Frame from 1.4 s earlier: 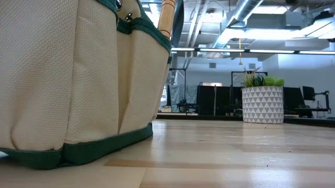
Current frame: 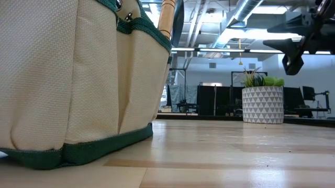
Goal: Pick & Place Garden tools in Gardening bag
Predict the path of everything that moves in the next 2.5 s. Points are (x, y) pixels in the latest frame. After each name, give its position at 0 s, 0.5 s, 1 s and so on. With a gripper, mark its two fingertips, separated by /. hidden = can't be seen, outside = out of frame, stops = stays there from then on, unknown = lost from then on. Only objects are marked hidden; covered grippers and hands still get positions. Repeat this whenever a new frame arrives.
robot's left gripper: (65, 13)/(65, 13) (69, 22)/(69, 22) stops

